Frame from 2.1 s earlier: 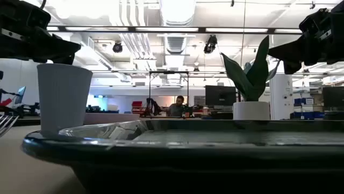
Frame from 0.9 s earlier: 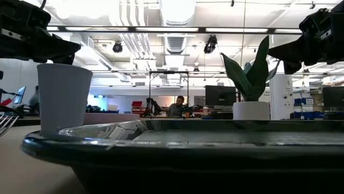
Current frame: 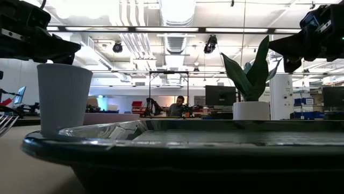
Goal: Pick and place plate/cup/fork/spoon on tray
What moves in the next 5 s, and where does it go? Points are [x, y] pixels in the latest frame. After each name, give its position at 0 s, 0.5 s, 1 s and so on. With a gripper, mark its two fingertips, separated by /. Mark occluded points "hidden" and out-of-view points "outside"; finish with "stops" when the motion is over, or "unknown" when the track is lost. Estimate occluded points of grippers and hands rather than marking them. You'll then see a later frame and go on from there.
robot's left gripper: [78, 52]/[78, 52] [78, 52]/[78, 52] [78, 52]/[78, 52] [80, 50]/[80, 50] [79, 4]/[79, 4] outside stops
robot's right gripper: [267, 51]/[267, 51] [267, 51]/[267, 51] [267, 51]/[267, 51] [268, 27]/[268, 28] outside outside outside [186, 19]/[186, 19] outside [215, 7]/[215, 7] [208, 58]/[208, 58]

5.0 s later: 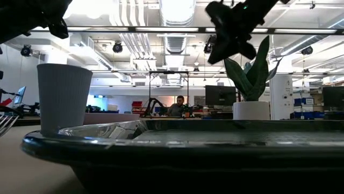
spoon with wooden handle: hidden hidden hidden hidden hidden hidden hidden [189, 82] [217, 31] [266, 18] [318, 25]
robot's right gripper: [208, 58]/[208, 58] [191, 77]/[197, 79] [184, 99]/[190, 100] [195, 108]/[202, 109] [192, 111]/[198, 112] [193, 122]/[199, 123] [196, 122]/[196, 122] [183, 71]/[183, 71] [212, 18]/[212, 18] [273, 11]/[273, 11] outside

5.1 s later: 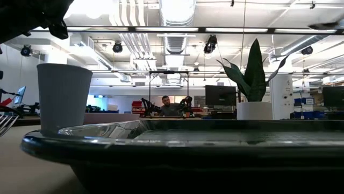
spoon with wooden handle: [329, 26] [330, 61] [336, 107] hidden hidden hidden hidden hidden hidden hidden hidden
robot's left gripper: outside outside outside outside outside outside [81, 1]/[81, 1] [80, 0]/[80, 0] [83, 58]/[84, 57] [83, 74]/[88, 74] [82, 89]/[88, 88]
robot's right gripper: outside outside outside outside outside outside outside/[303, 5] outside stops

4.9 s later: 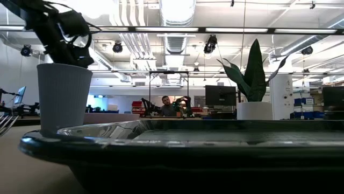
pink plate: [105, 119] [105, 119] [101, 96] [111, 118] [111, 119] [114, 117] [126, 82] [140, 40] [155, 14] [184, 13] [224, 22]
robot's left gripper: [80, 88]/[86, 88] [84, 105]/[89, 106] [82, 120]/[86, 121] [86, 110]/[90, 111] [84, 117]/[88, 118] [89, 116]/[89, 116] [105, 79]/[105, 79] [120, 52]/[120, 52] [145, 36]/[145, 36] [181, 47]/[181, 47] [218, 57]/[218, 57]

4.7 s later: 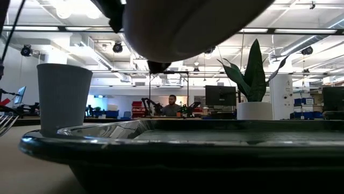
pink plate: [198, 15] [242, 26] [255, 53] [269, 81] [264, 113] [264, 119] stops
grey ribbed cup: [64, 99] [64, 99] [64, 99] [64, 99] [64, 99] [64, 99] [64, 99] [64, 99] [63, 98] [86, 96] [125, 93]
robot's left gripper: [194, 53]/[194, 53] [229, 71]/[229, 71] [233, 116]/[233, 116] [240, 112]/[240, 112] [241, 111]/[243, 108] [239, 59]/[241, 48] [126, 59]/[124, 54] [77, 77]/[72, 72] [81, 86]/[77, 81] [83, 84]/[83, 84] [152, 51]/[152, 51]

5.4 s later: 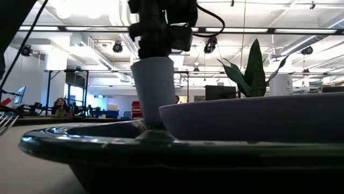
pink plate: [264, 119] [264, 119] [264, 119] [264, 119] [264, 119] [264, 119] [264, 119] [264, 119] [263, 119] [248, 118] [204, 115]
grey ribbed cup: [156, 90] [164, 88] [168, 88] [168, 91] [171, 95] [175, 99] [175, 99] [175, 99] [174, 99] [169, 100] [160, 100]
dark green tray: [199, 154] [199, 154] [199, 154] [199, 154] [199, 154] [199, 154] [199, 154] [199, 154] [198, 153] [191, 150] [180, 138]
robot's left gripper: [160, 89]/[160, 89] [167, 86]/[167, 86] [170, 88]/[170, 88] [168, 98]/[168, 98] [173, 86]/[171, 84] [179, 54]/[178, 51] [153, 81]/[153, 81] [149, 103]/[149, 103] [153, 117]/[153, 117] [143, 125]/[143, 125] [131, 121]/[131, 121]

